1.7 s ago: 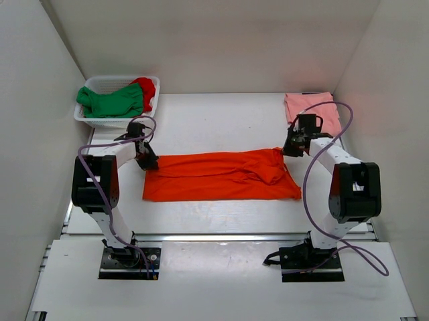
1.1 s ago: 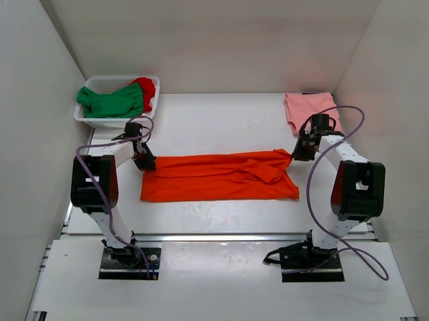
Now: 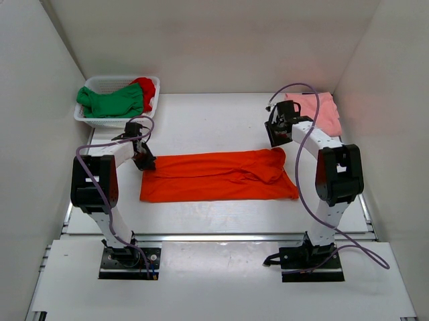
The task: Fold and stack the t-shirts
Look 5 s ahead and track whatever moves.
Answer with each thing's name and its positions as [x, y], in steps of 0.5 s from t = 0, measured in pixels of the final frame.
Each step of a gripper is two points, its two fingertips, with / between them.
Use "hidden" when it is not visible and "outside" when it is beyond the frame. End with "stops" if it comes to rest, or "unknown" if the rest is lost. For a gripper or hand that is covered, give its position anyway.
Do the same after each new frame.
robot's left gripper: [154, 168]/[154, 168] [154, 168]/[154, 168] [154, 168]/[154, 168] [154, 168]/[154, 168] [154, 168]/[154, 168] [153, 168]/[153, 168] [153, 168]/[153, 168] [153, 168]/[153, 168] [154, 169]/[154, 169] [168, 151]/[170, 151] [173, 177]/[174, 176]
robot's right gripper: [272, 145]/[279, 143] [272, 152]/[275, 151] [284, 147]/[285, 147] [288, 143]/[290, 143] [294, 148]/[303, 152] [285, 161]/[293, 163] [283, 168]/[285, 168] [295, 169]/[297, 170] [296, 162]/[309, 165] [275, 174]/[283, 176] [273, 170]/[278, 171]

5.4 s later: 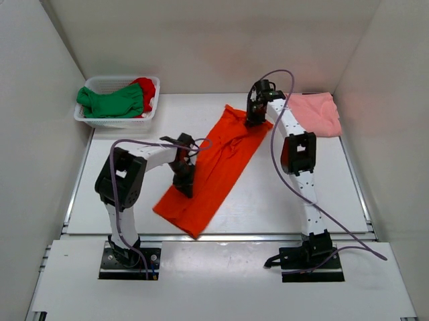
orange t-shirt: [214, 170] [216, 175] [216, 174] [218, 170] [223, 162] [223, 162] [223, 162] [223, 162] [223, 161] [223, 155] [223, 145]
robot's left gripper: [191, 197]/[192, 197] [206, 137]/[207, 137] [227, 140]/[228, 139] [217, 131]/[218, 130] [210, 113]/[213, 108] [212, 154]/[218, 153] [185, 213]/[192, 211] [196, 219]/[202, 217] [199, 224]/[199, 224] [205, 176]/[205, 176] [200, 154]/[200, 154]
robot's right gripper: [245, 126]/[249, 127] [245, 118]/[261, 118] [220, 202]/[232, 199] [228, 193]/[239, 192] [232, 183]/[246, 178] [252, 199]/[268, 201] [251, 212]/[264, 217] [239, 216]/[249, 220] [247, 227]/[248, 227] [245, 184]/[246, 184] [244, 151]/[246, 151]

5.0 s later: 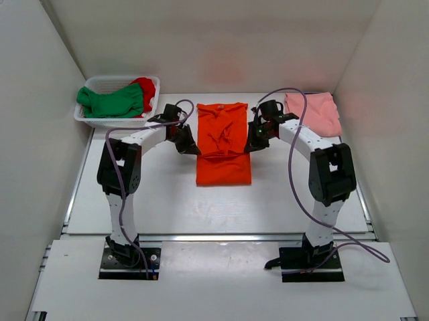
orange t-shirt: [223, 144] [223, 143] [223, 143] [223, 143] [218, 154] [211, 167] [208, 159] [207, 151] [205, 146] [205, 146] [208, 146]
robot's left gripper: [200, 153]/[200, 153] [194, 144]/[198, 138] [196, 175]/[203, 171] [195, 177]/[199, 175] [195, 207]/[195, 207] [191, 199]/[191, 199] [181, 157]/[181, 157] [177, 136]/[177, 136] [170, 126]/[174, 121] [182, 144]/[187, 140] [186, 140]/[191, 136]
robot's right gripper: [245, 151]/[246, 151] [249, 141]/[264, 145] [245, 181]/[258, 186] [243, 178]/[248, 180] [246, 198]/[248, 199] [247, 196]/[248, 196] [237, 153]/[238, 153] [227, 120]/[230, 121] [234, 126]/[249, 128] [216, 135]/[229, 133] [216, 142]/[222, 142]

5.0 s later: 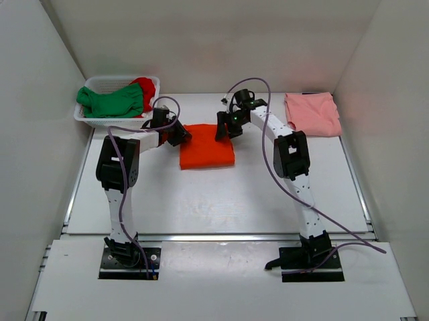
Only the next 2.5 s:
orange t-shirt: [206, 146] [230, 142] [303, 113] [311, 111] stops
robot's left gripper: [186, 140]/[191, 136] [176, 137]/[181, 133] [174, 149]/[179, 145] [175, 153]/[181, 149] [169, 159]/[183, 150] [166, 170]/[183, 166]
robot's right gripper: [215, 141]/[224, 141] [242, 131]/[244, 131] [314, 104]/[317, 104] [327, 105]/[330, 105] [325, 100]/[349, 97] [302, 97]/[331, 98]

